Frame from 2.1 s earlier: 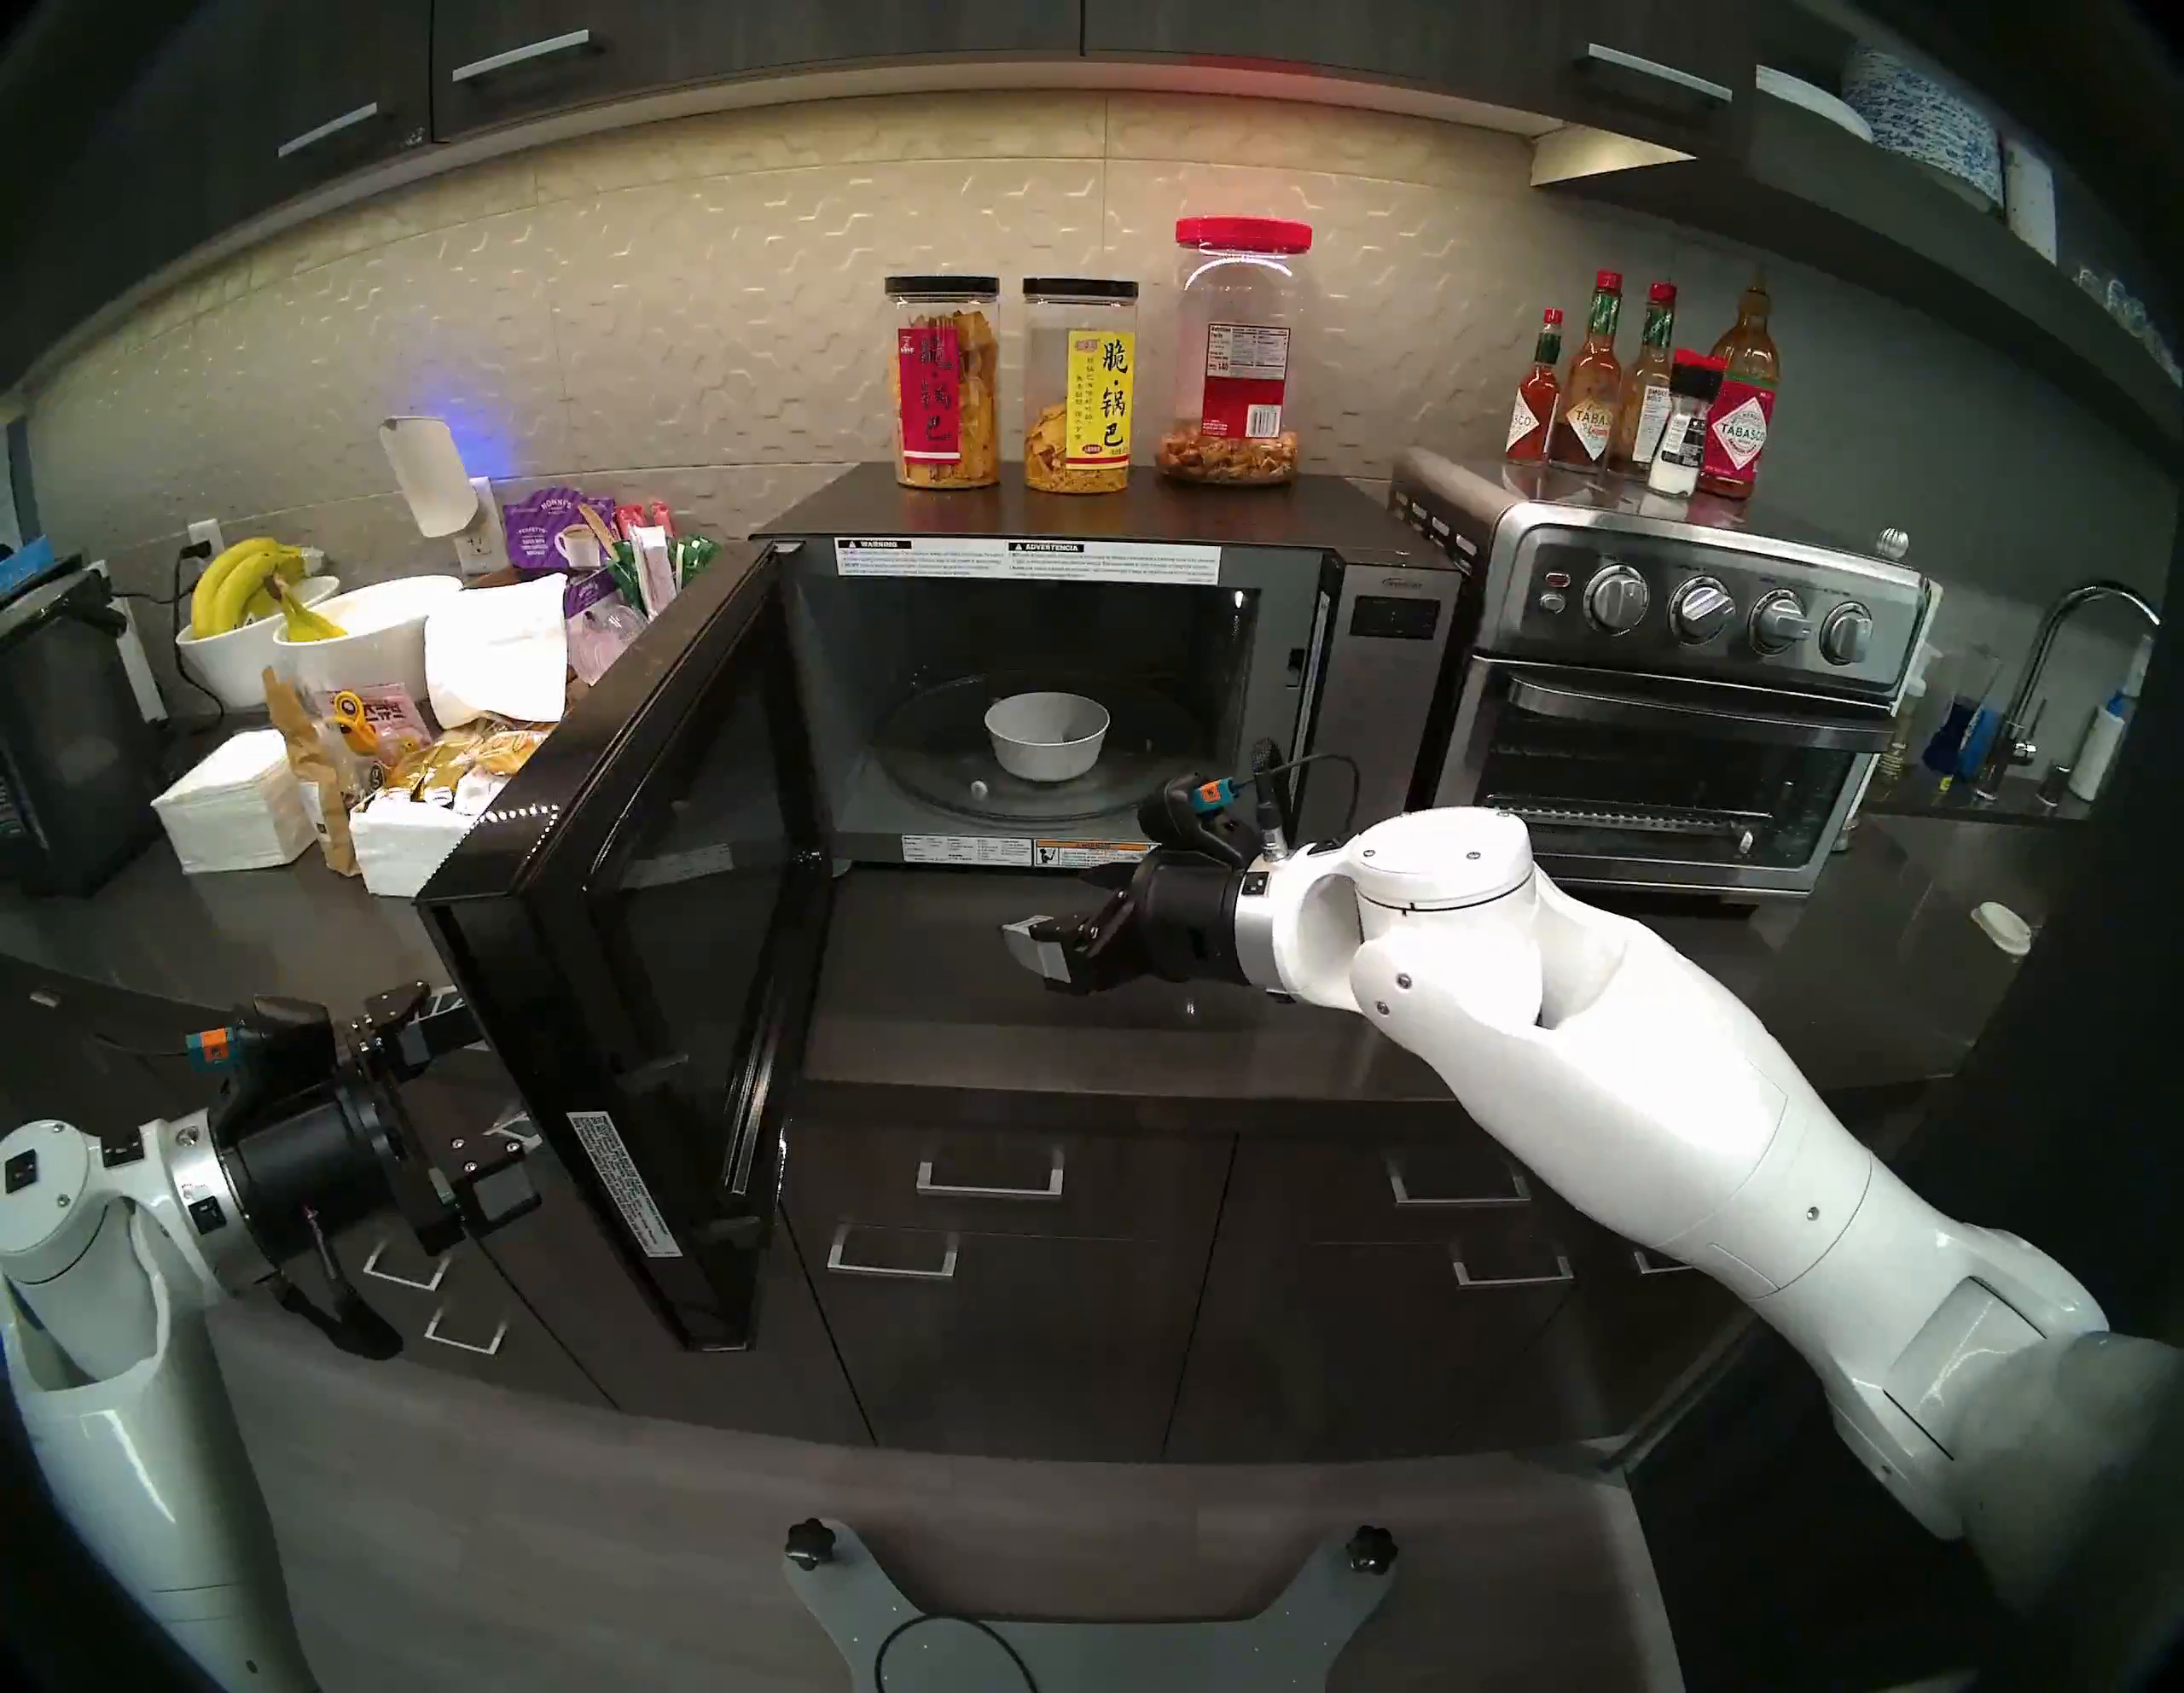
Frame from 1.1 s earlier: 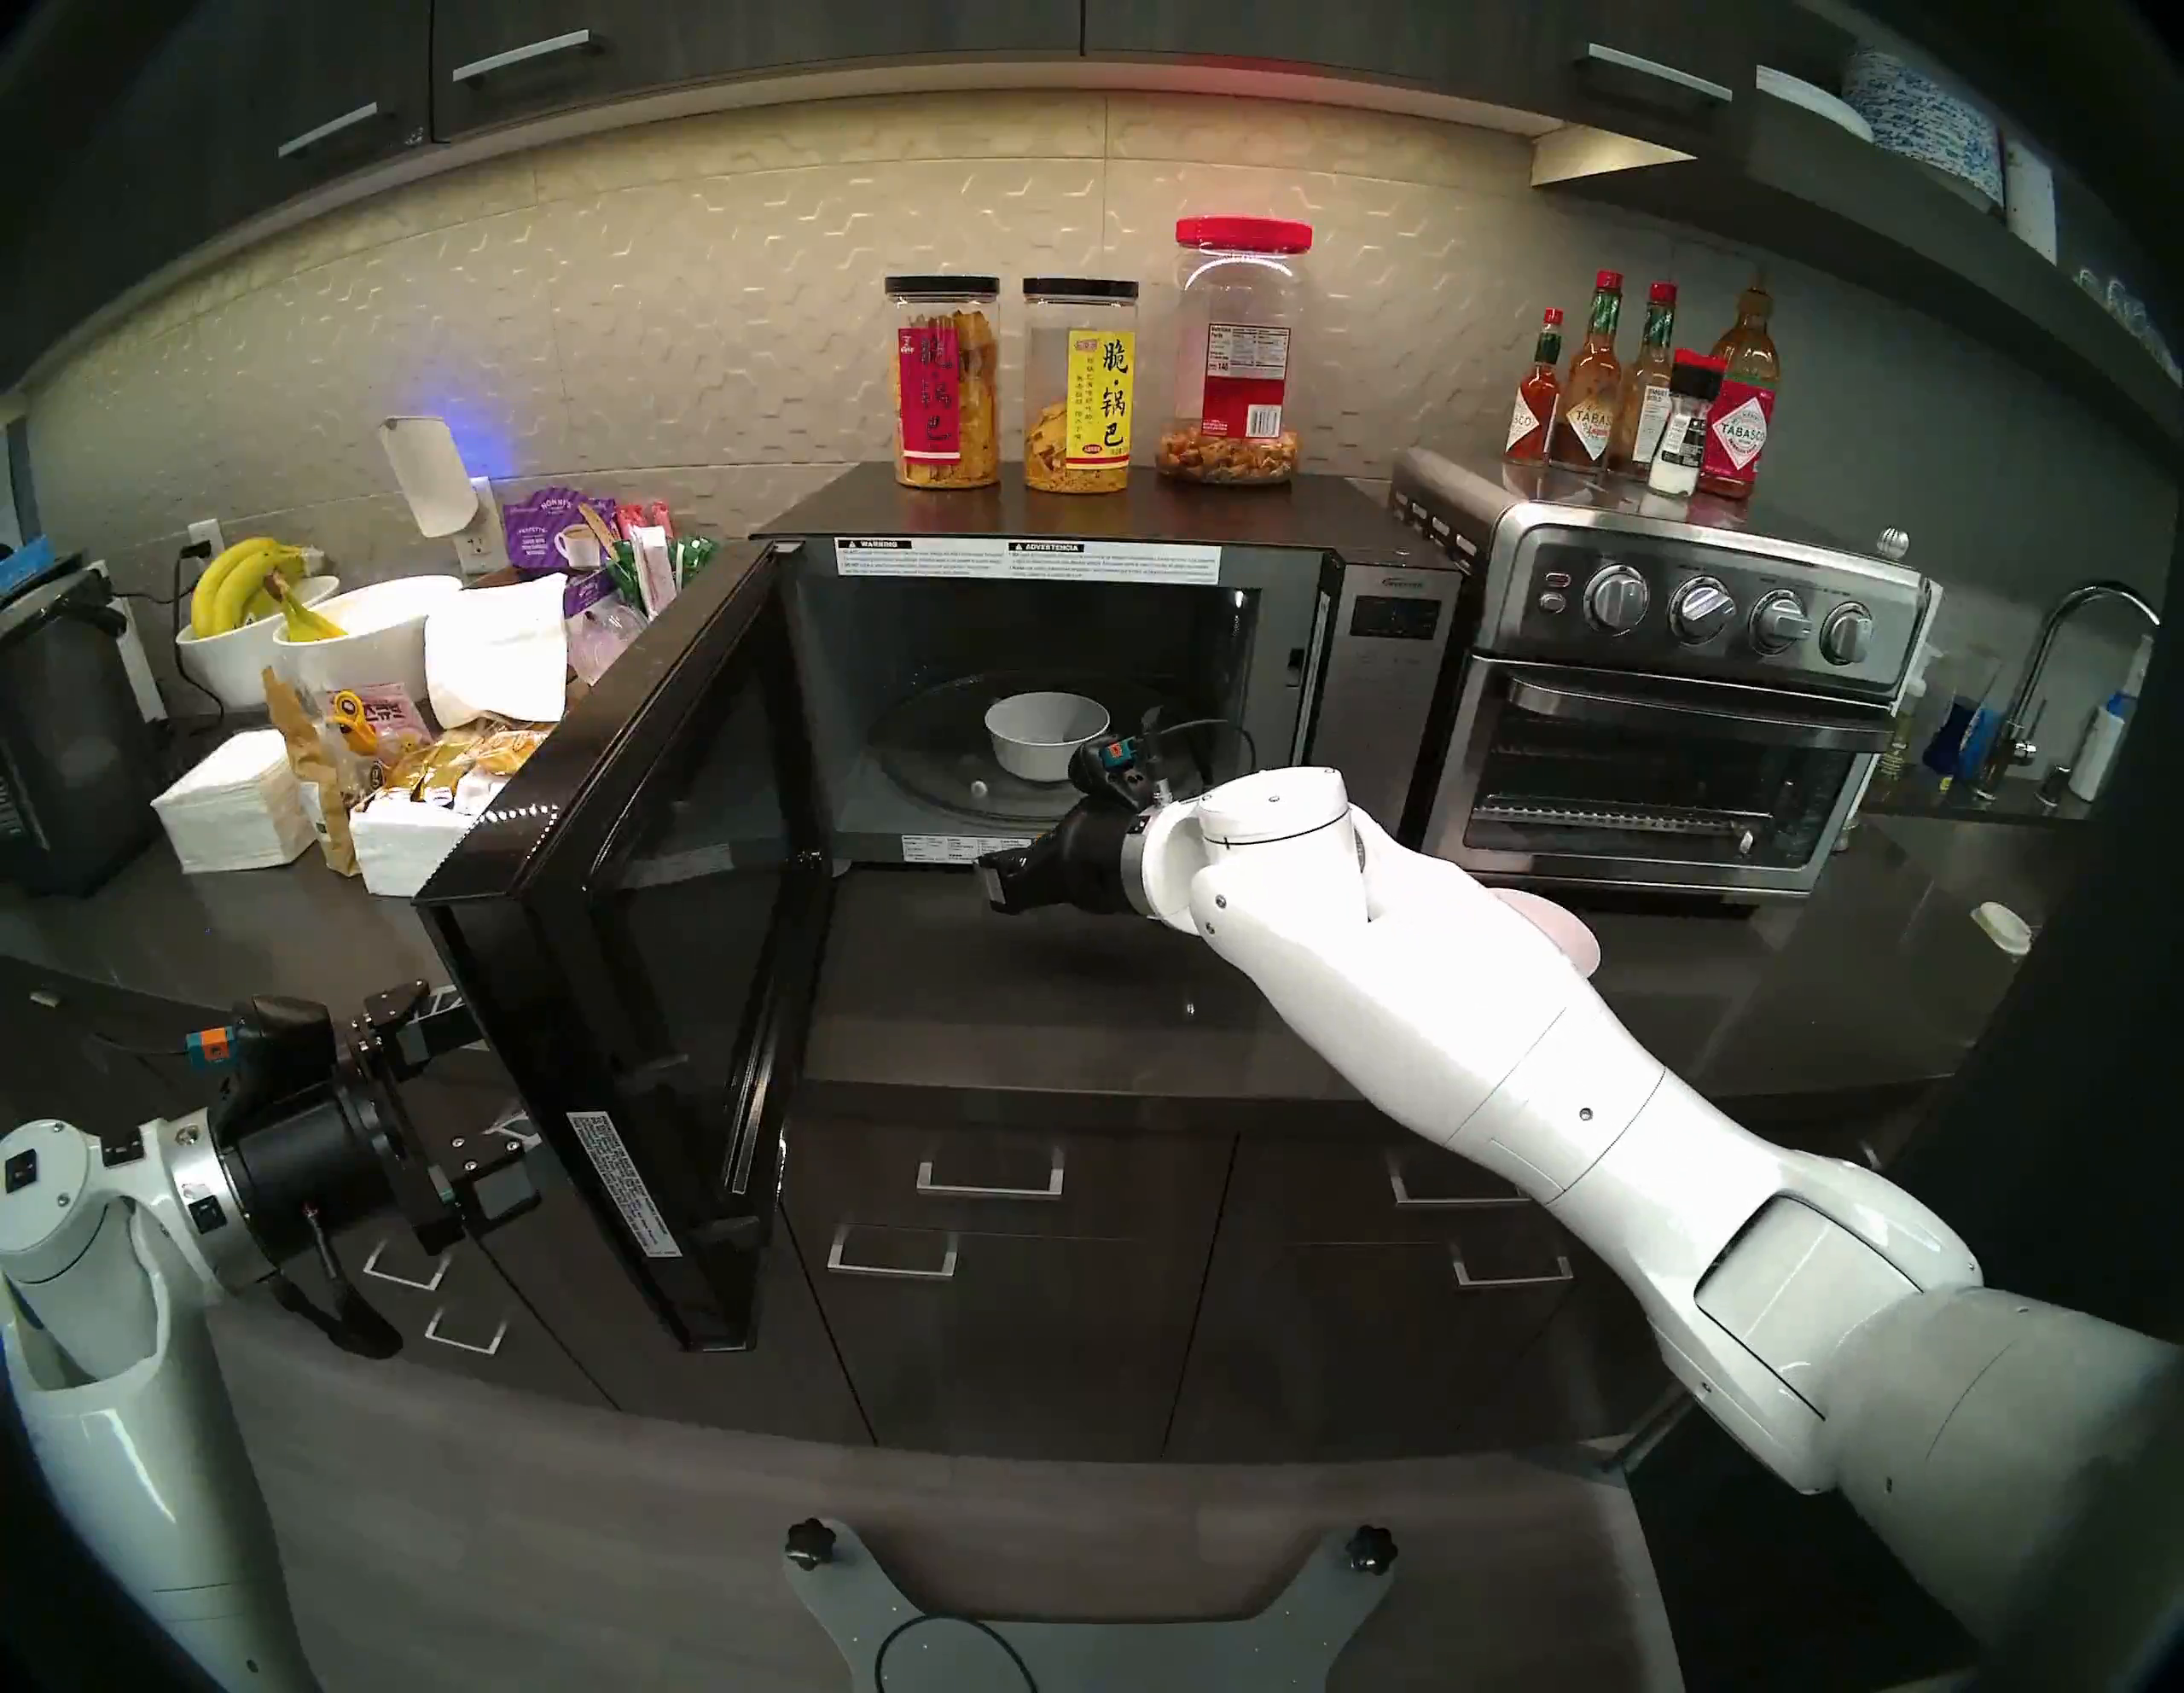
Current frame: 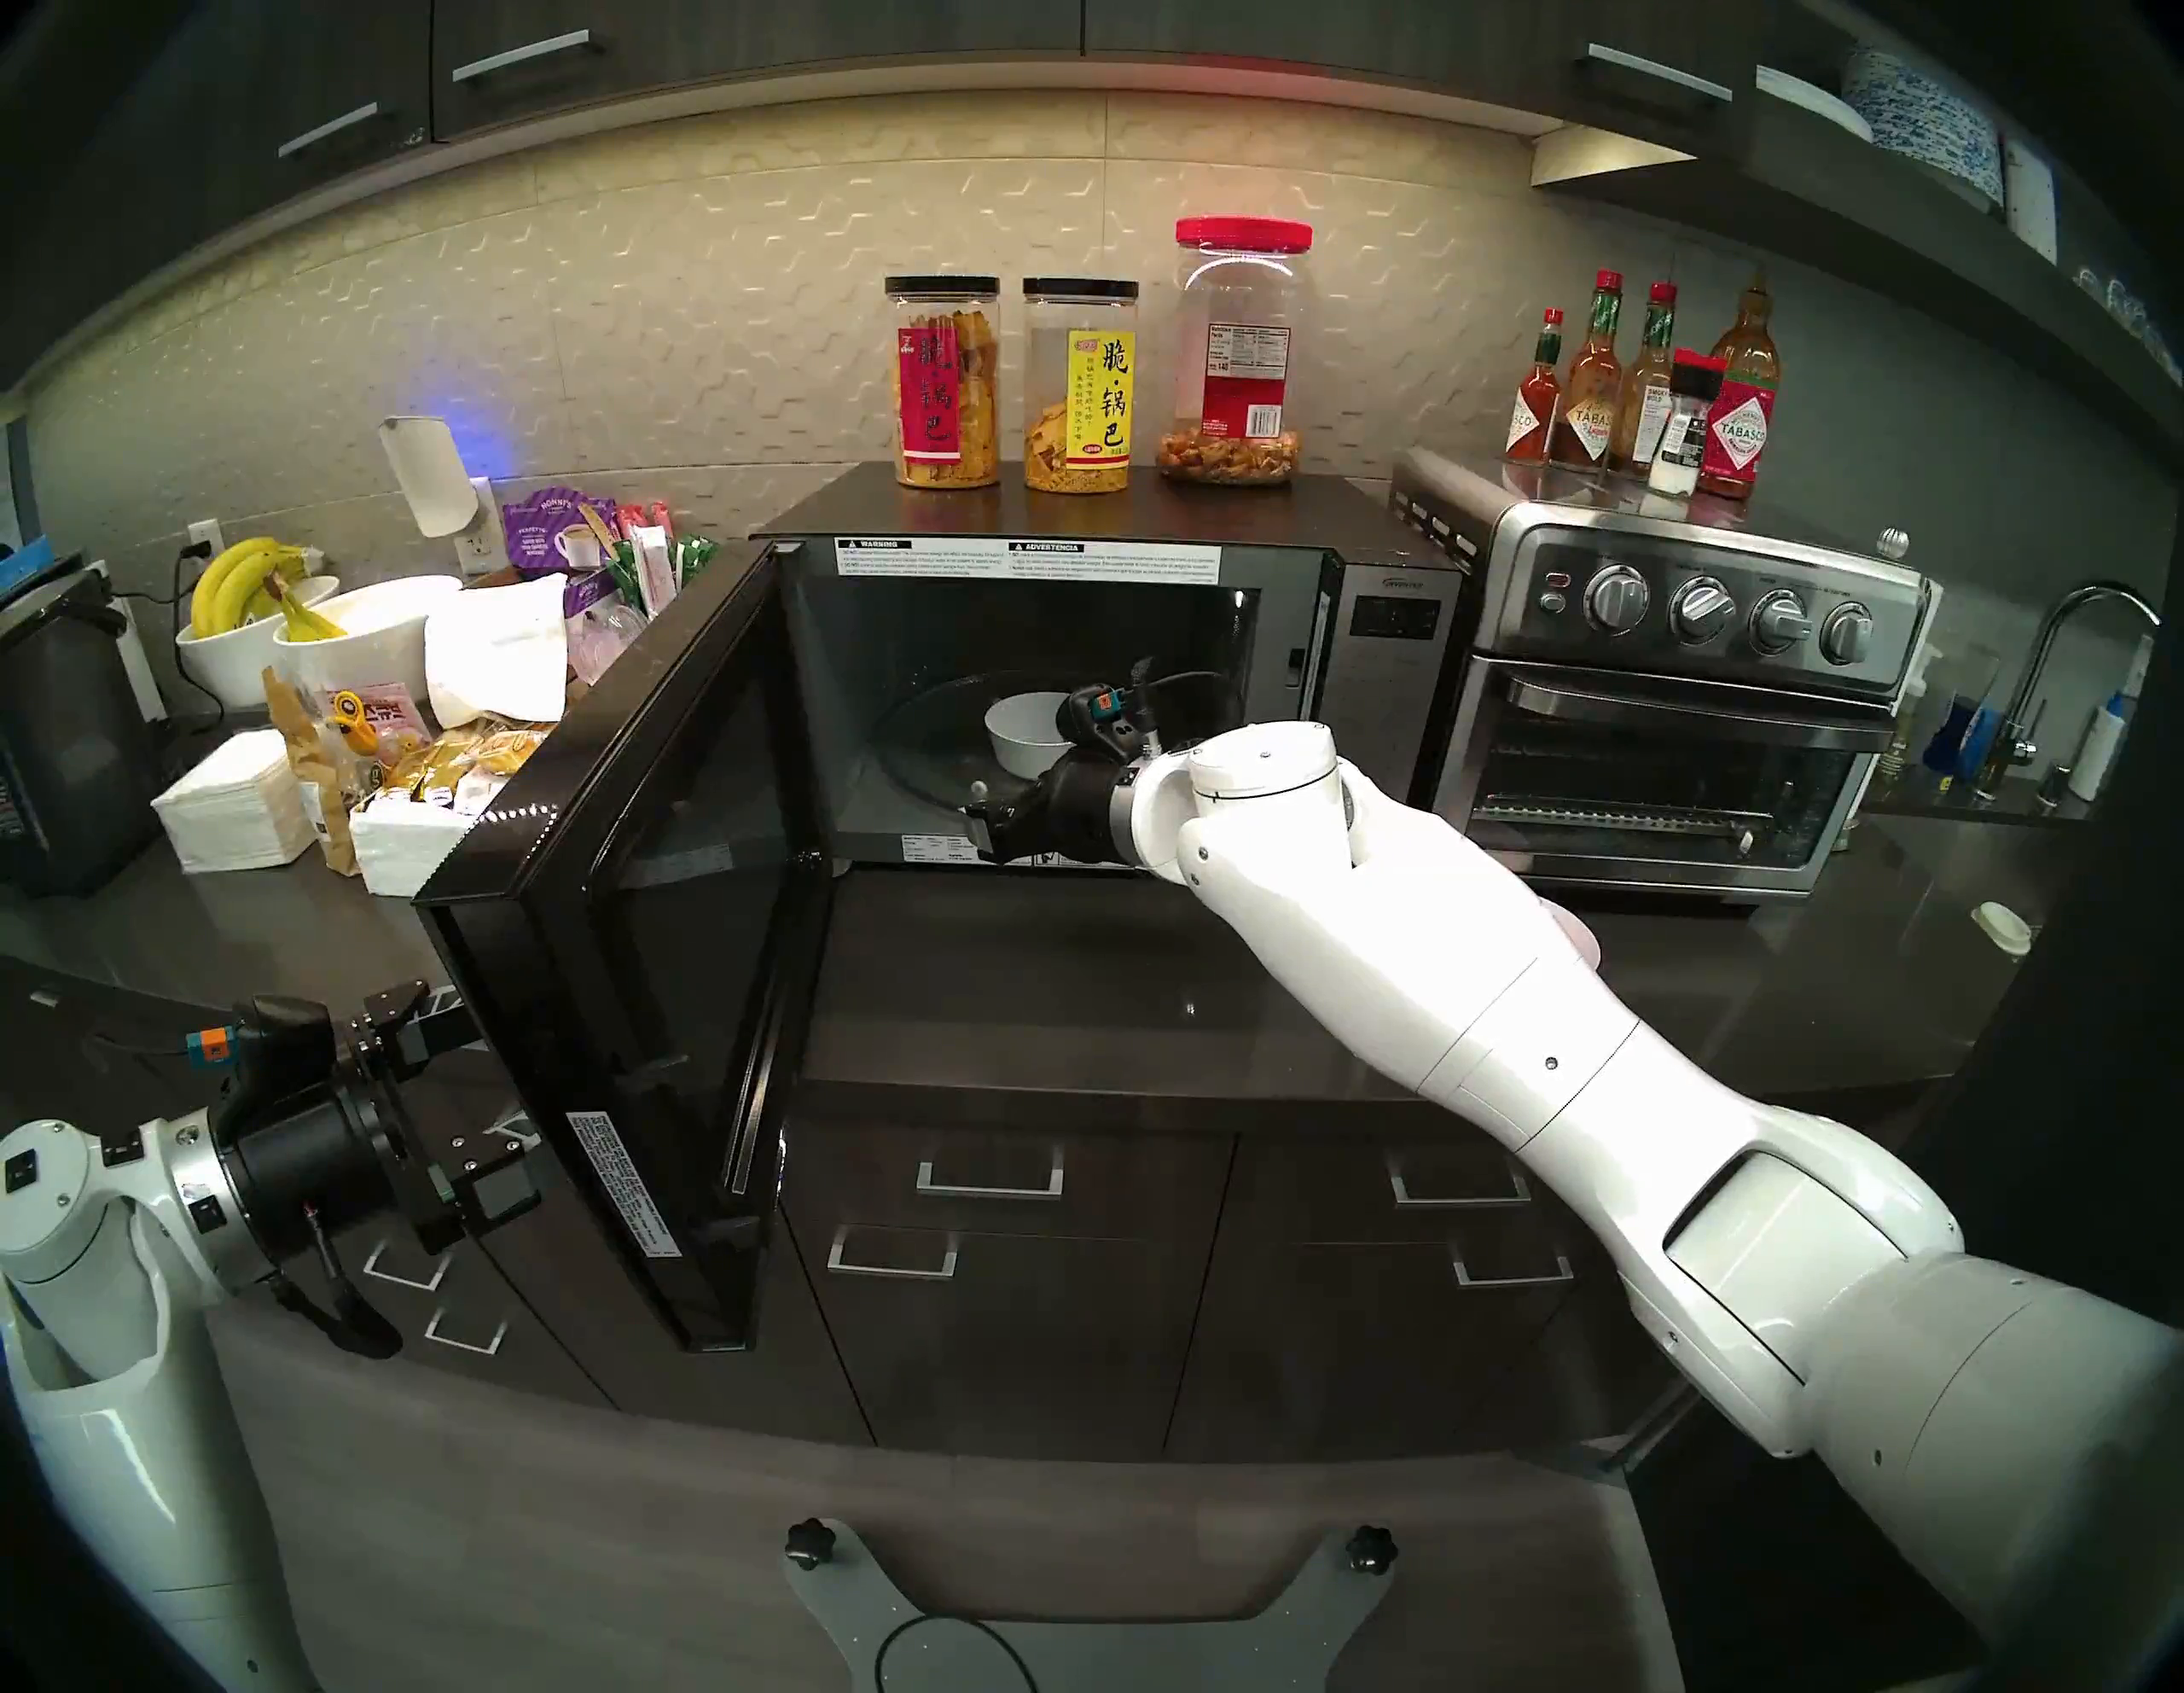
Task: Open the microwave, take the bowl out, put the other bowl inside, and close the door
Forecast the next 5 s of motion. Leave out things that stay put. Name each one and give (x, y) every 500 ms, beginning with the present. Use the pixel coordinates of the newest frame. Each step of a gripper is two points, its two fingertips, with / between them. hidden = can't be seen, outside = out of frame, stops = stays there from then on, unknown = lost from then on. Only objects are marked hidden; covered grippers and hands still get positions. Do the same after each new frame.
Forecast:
right gripper: (969, 819)/(1058, 782) (969, 819)/(1058, 782) (969, 819)/(1058, 782) (969, 819)/(1058, 782) (955, 804)/(1044, 768) (942, 788)/(1031, 754) (938, 780)/(1026, 748) (934, 767)/(1023, 737) (931, 751)/(1020, 723) stops

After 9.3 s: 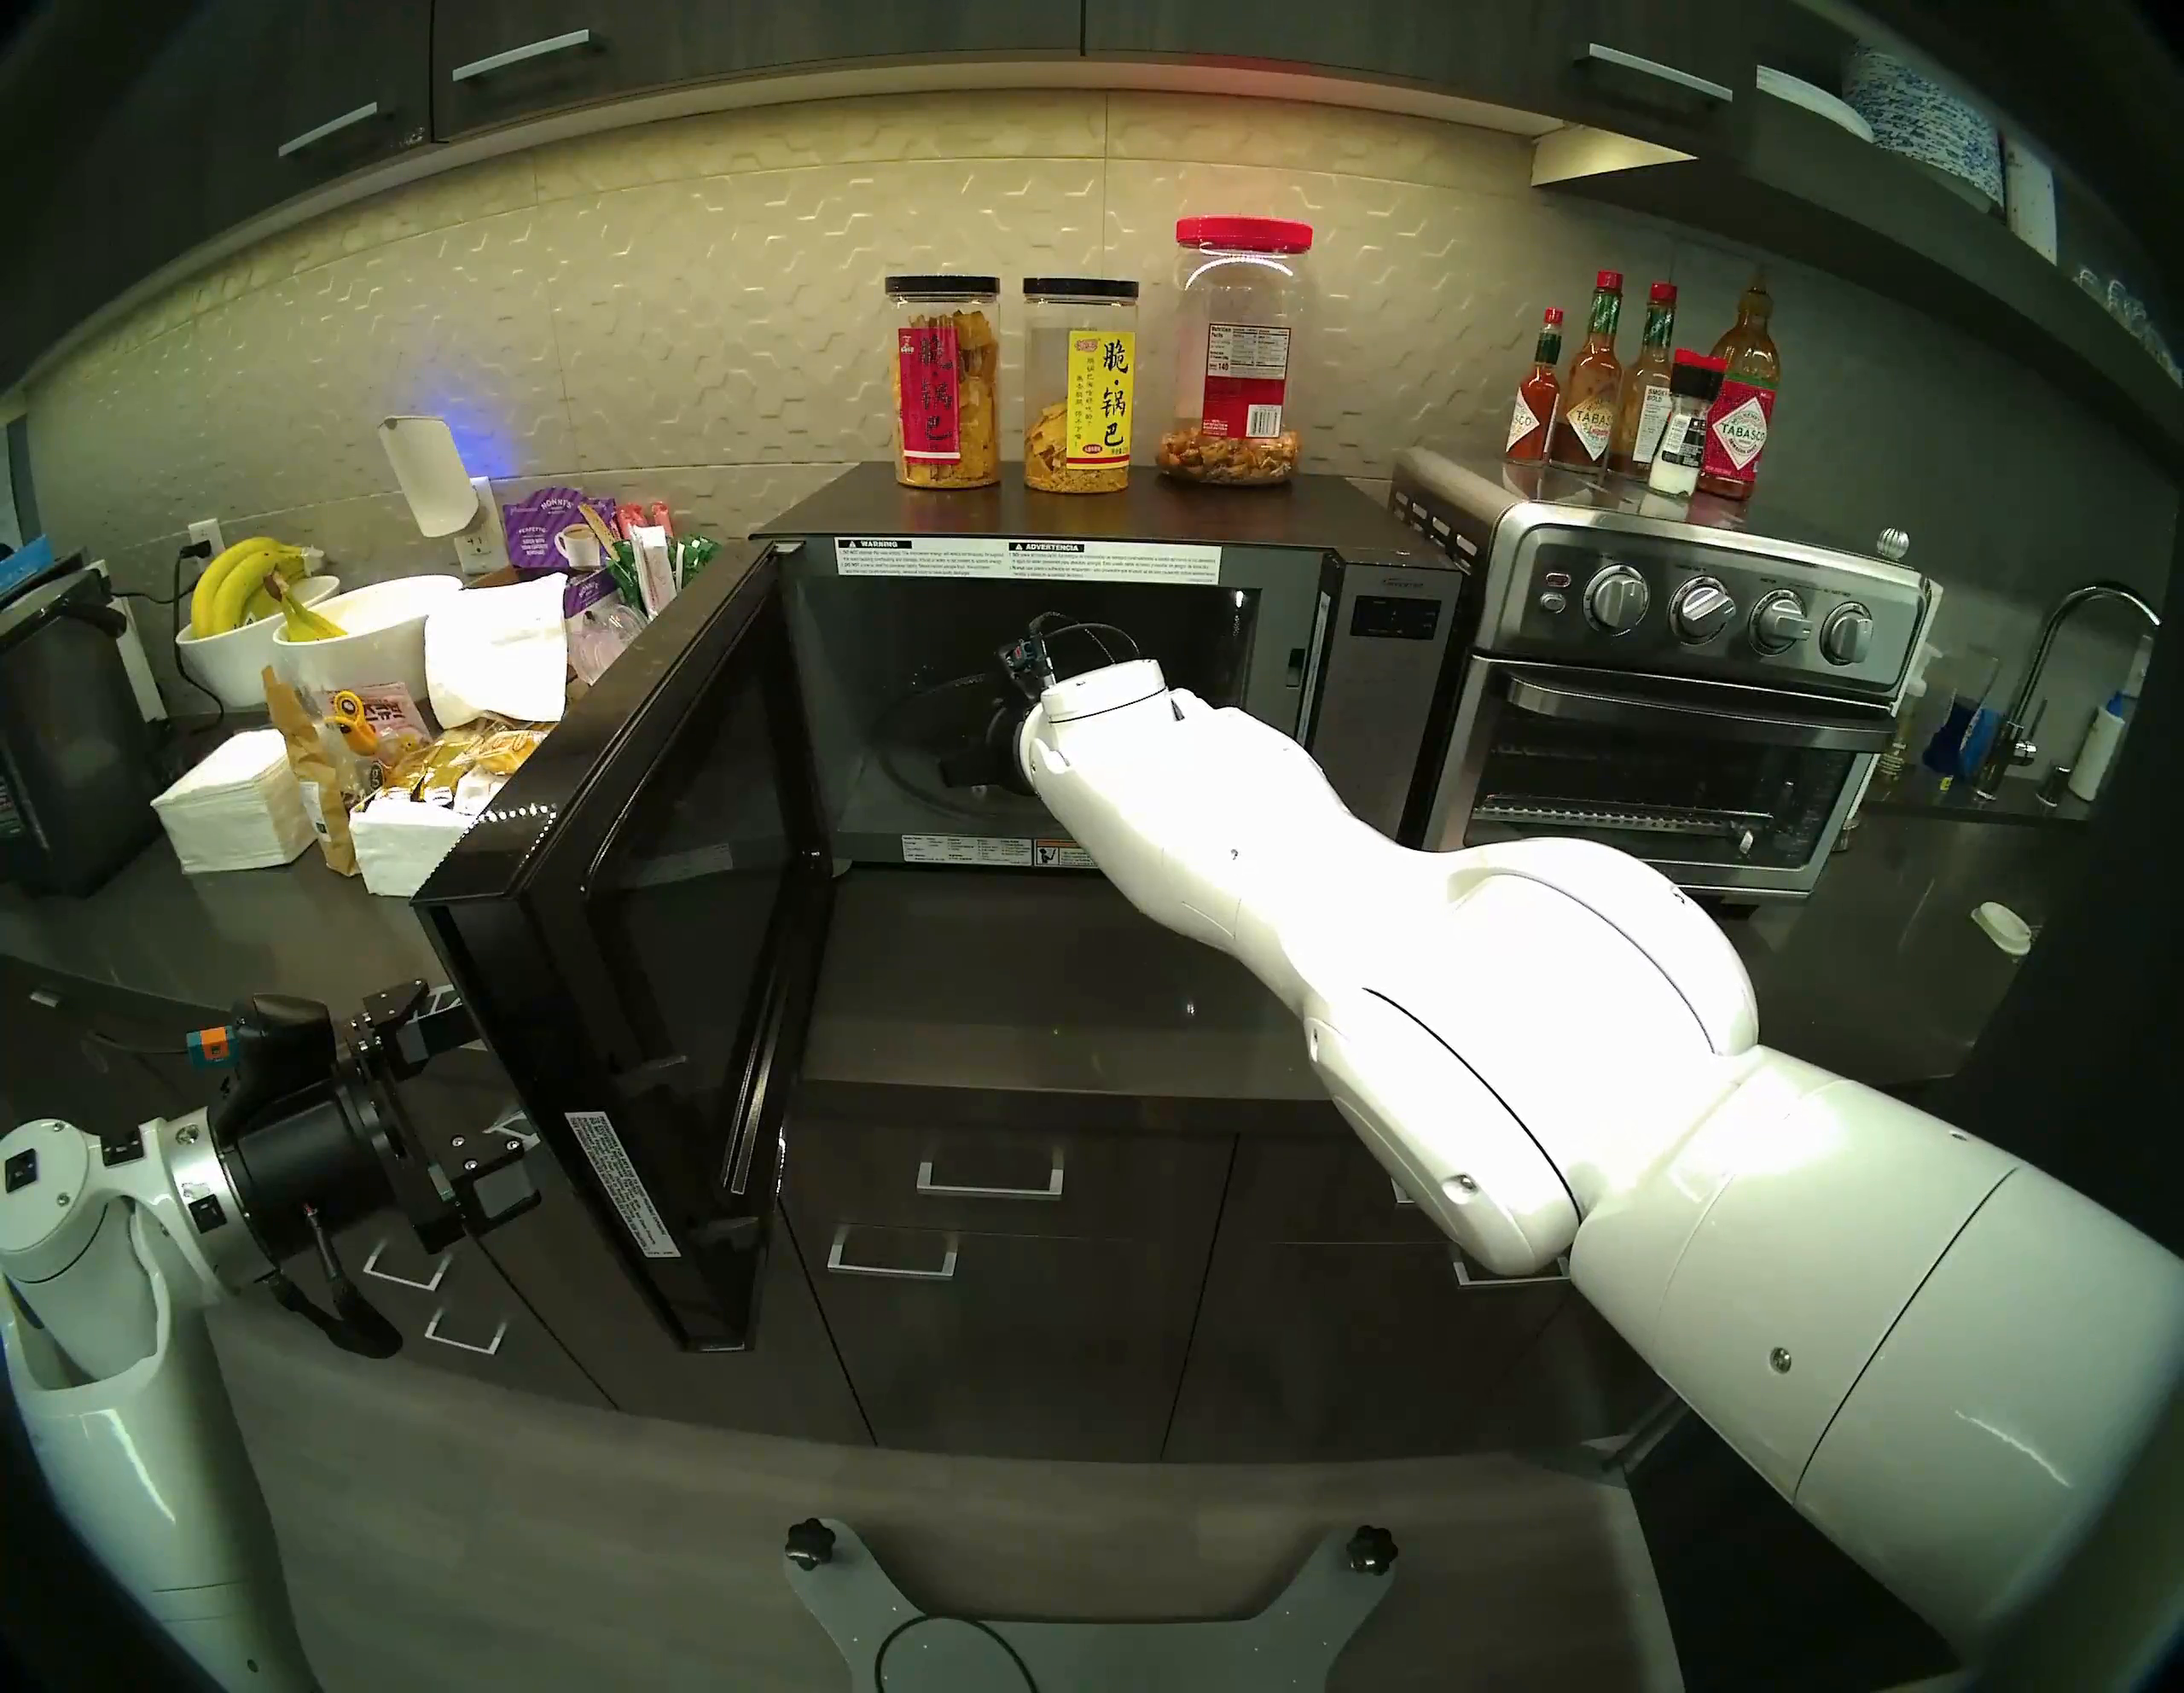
right gripper: (945, 758)/(1037, 731) (948, 753)/(1040, 727) (950, 748)/(1042, 723) (953, 745)/(1045, 720) (958, 747)/(1050, 720) (962, 747)/(1054, 720) (970, 750)/(1052, 723) (988, 749)/(1037, 730) (1002, 745)/(1027, 736) stops

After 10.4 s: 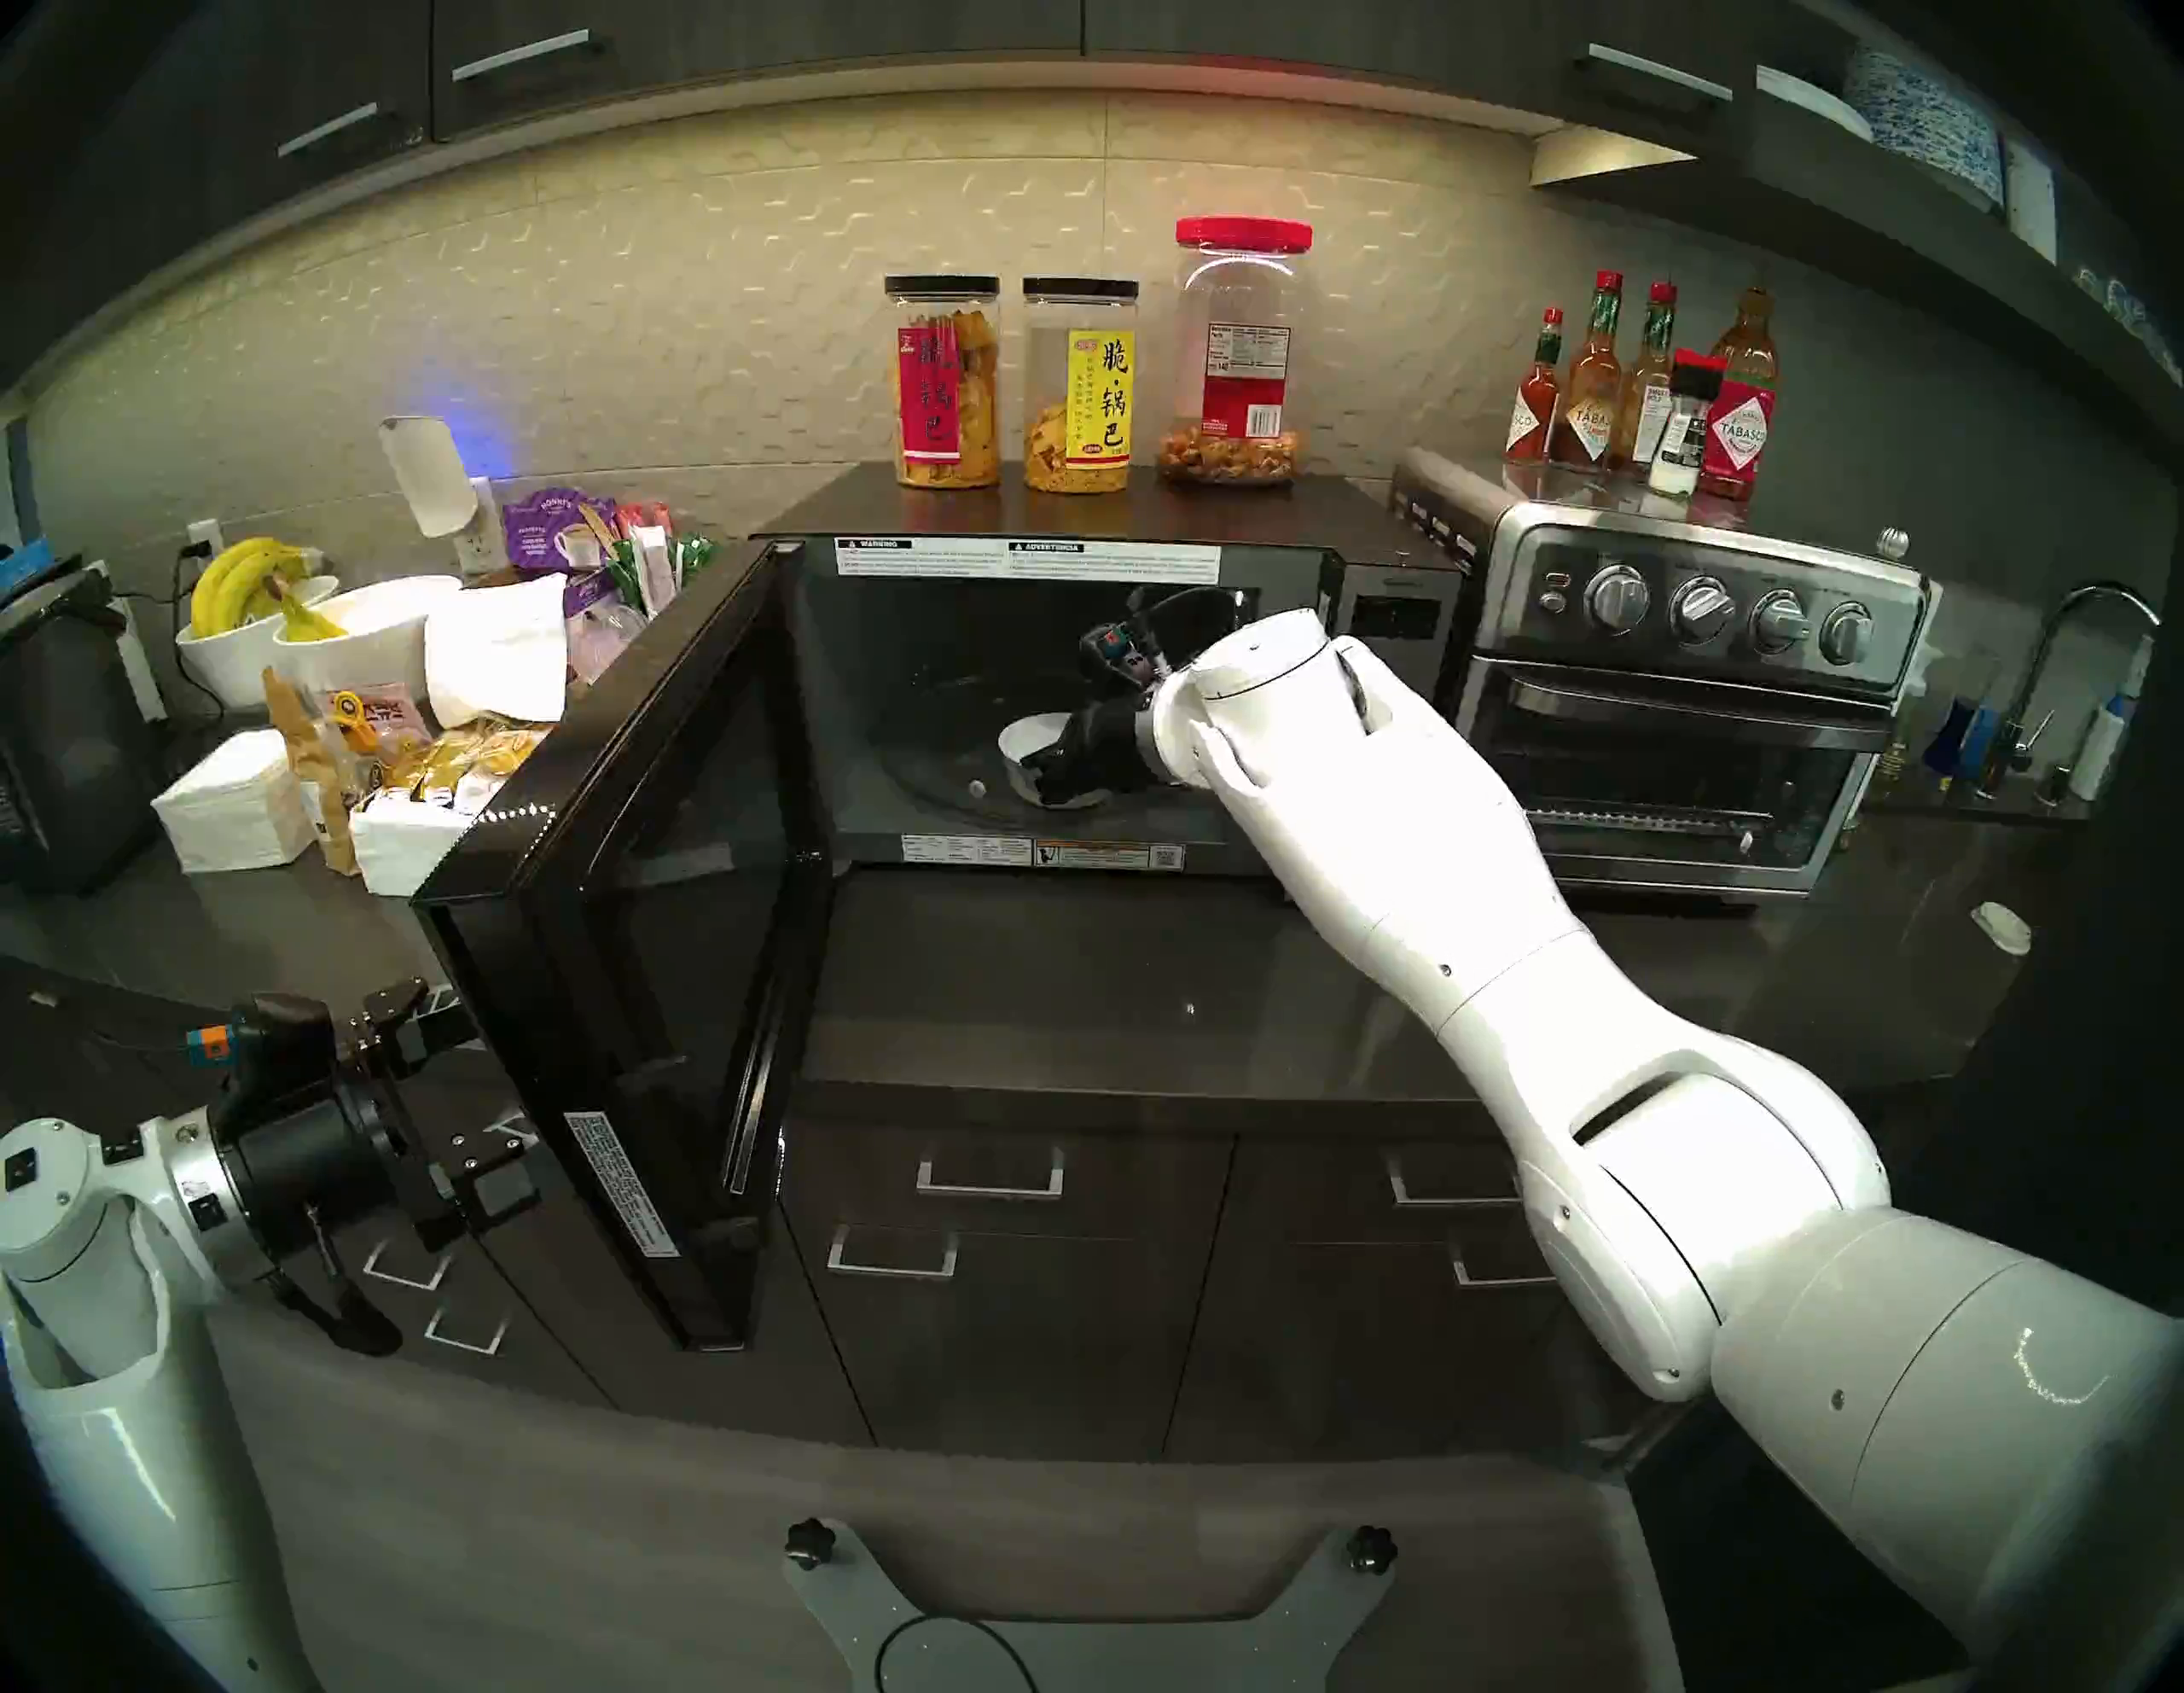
white bowl: (1061, 758) (1061, 758) (1061, 758) (1061, 758) (1061, 758) (1061, 758) (1068, 754) (1068, 754) (1078, 752) (1089, 763) (1103, 780)
right gripper: (1017, 775)/(1061, 731) (1020, 778)/(1068, 734) (1017, 782)/(1068, 737) (1017, 788)/(1068, 741) (1003, 785)/(1061, 741) (1000, 792)/(1061, 744) (996, 795)/(1058, 747) (990, 792)/(1054, 744) (1007, 788)/(1066, 744) (1032, 802)/(1079, 754) (1057, 815)/(1093, 769)

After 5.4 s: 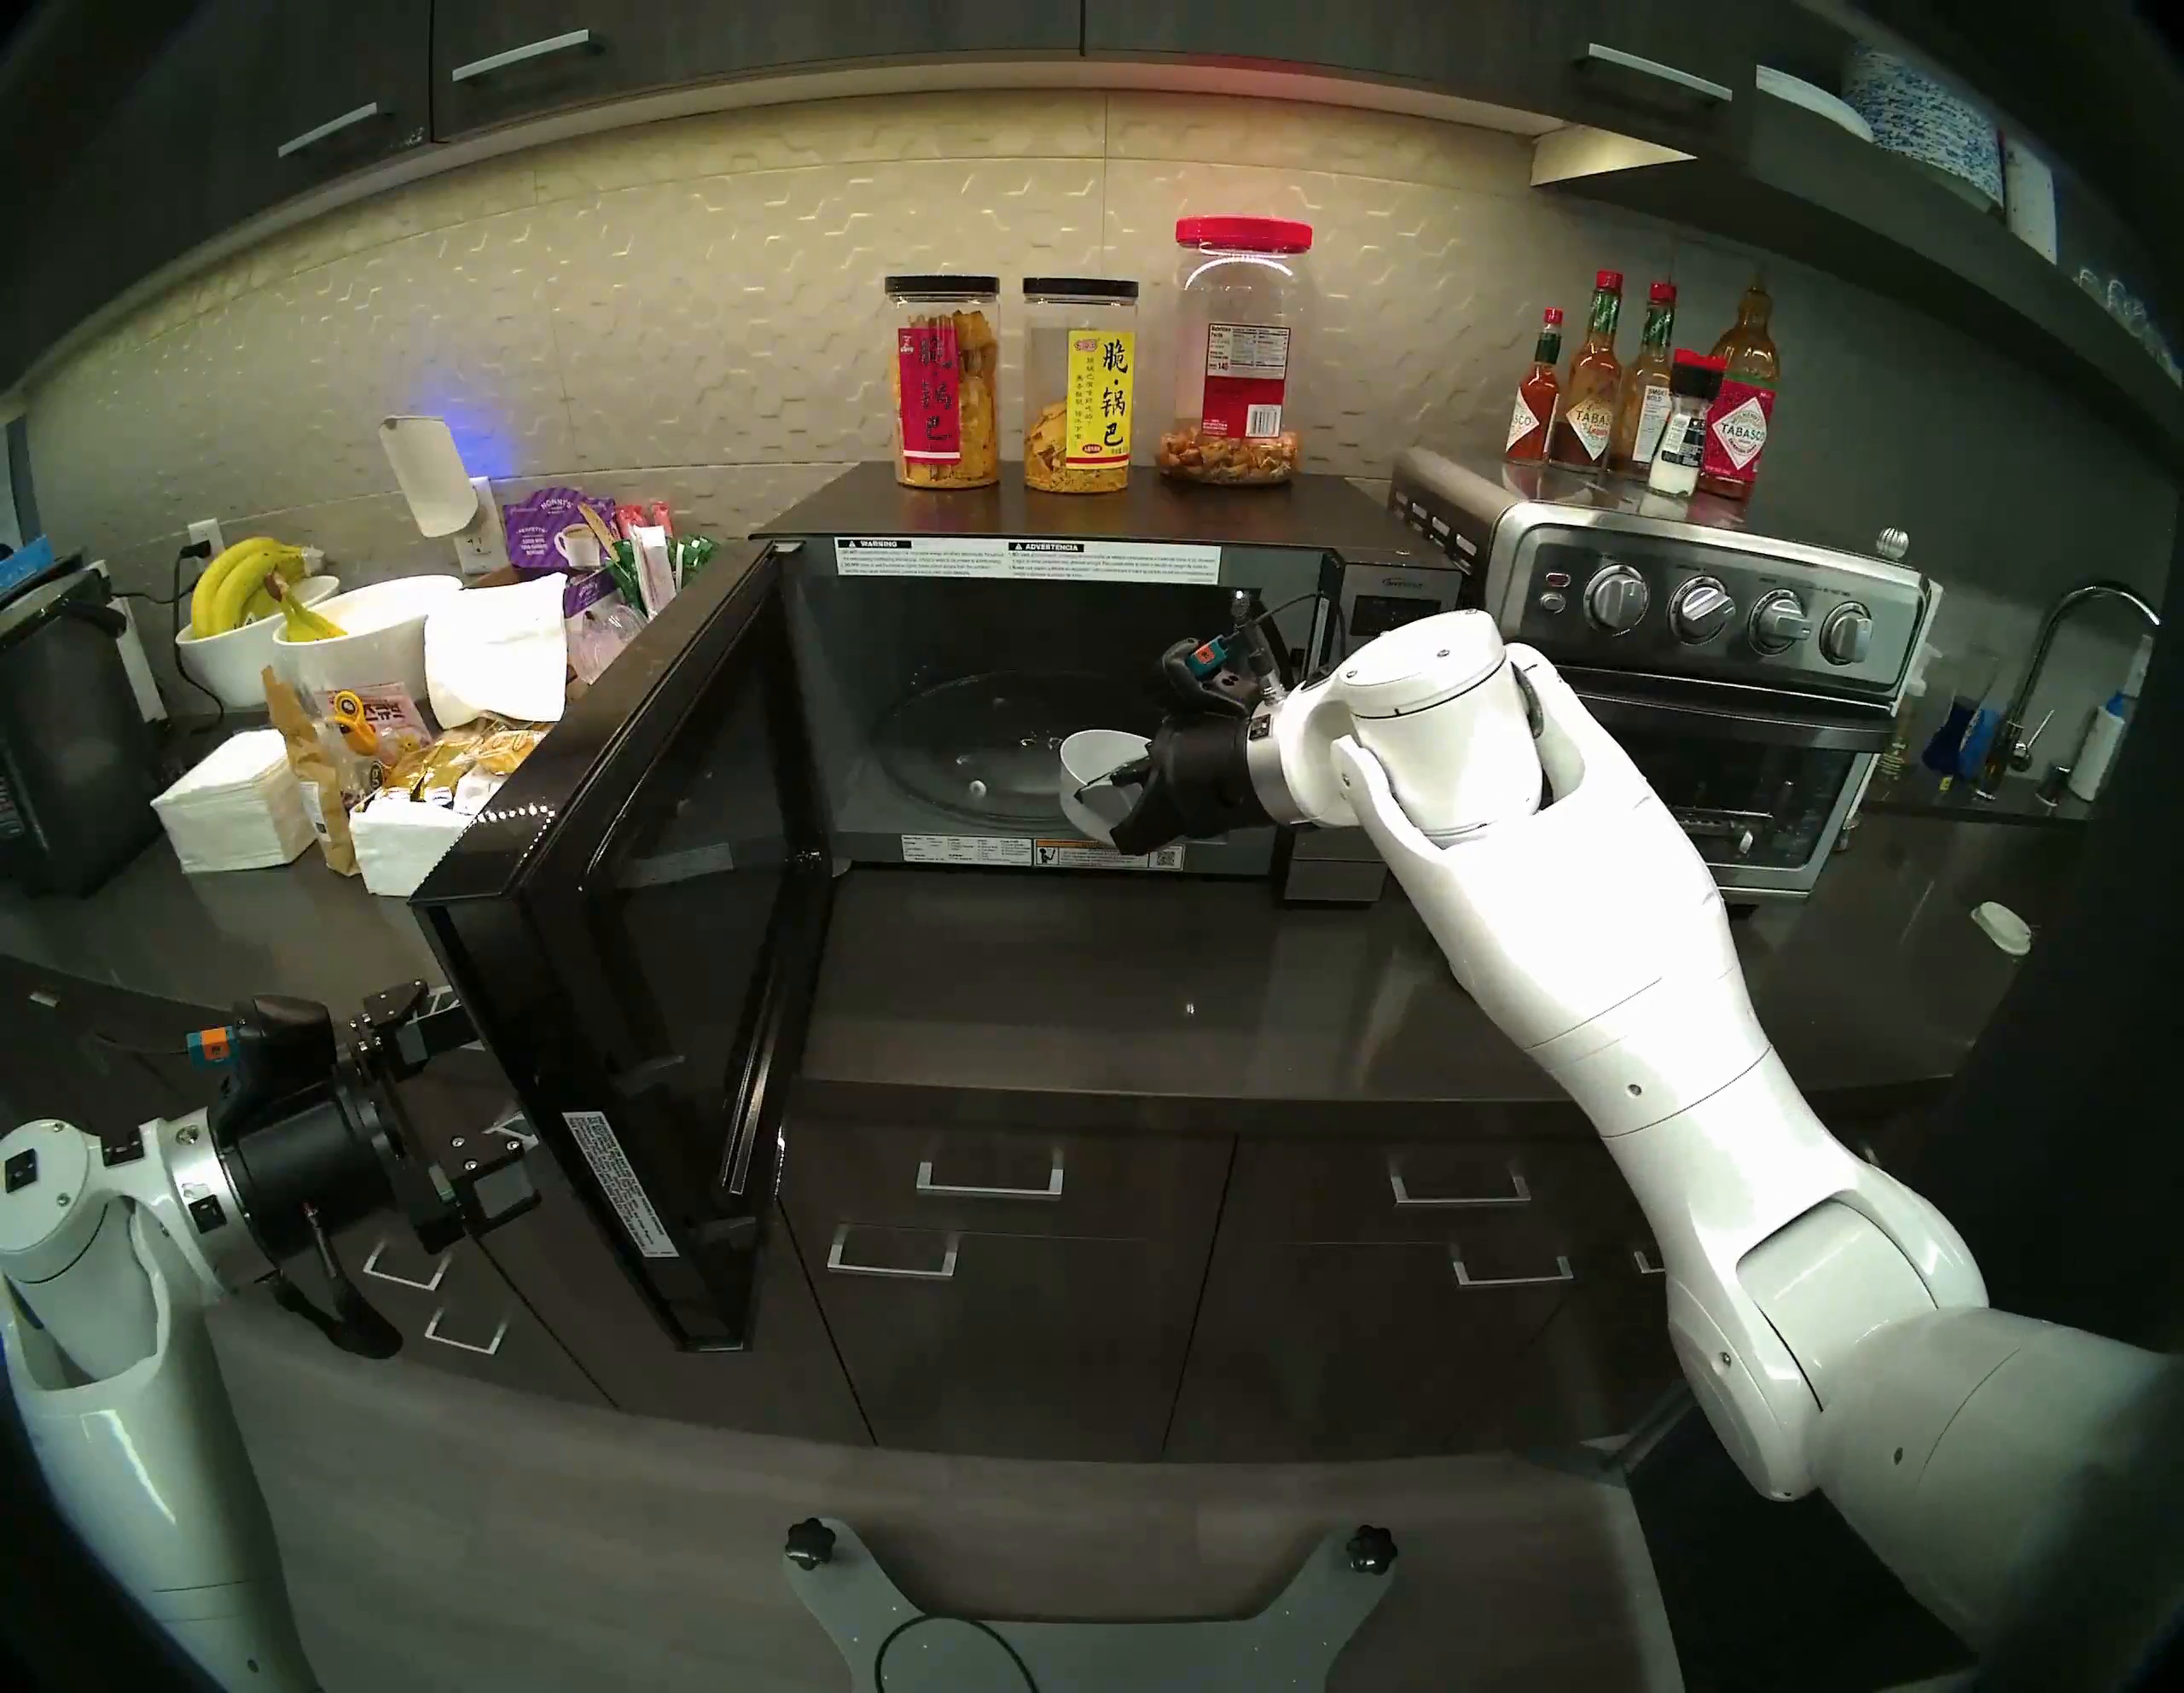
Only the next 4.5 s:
white bowl: (1119, 788) (1136, 792) (1159, 752) (1169, 700) (1181, 637) (1200, 599) (1206, 566) (1205, 514) (1207, 491) (1197, 475)
right gripper: (1082, 799)/(1109, 775) (1102, 799)/(1136, 775) (1125, 751)/(1149, 735) (1135, 695)/(1159, 681) (1144, 626)/(1168, 613) (1151, 584)/(1175, 570) (1151, 538)/(1175, 527) (1150, 490)/(1174, 478) (1155, 474)/(1179, 457) (1143, 464)/(1170, 449)

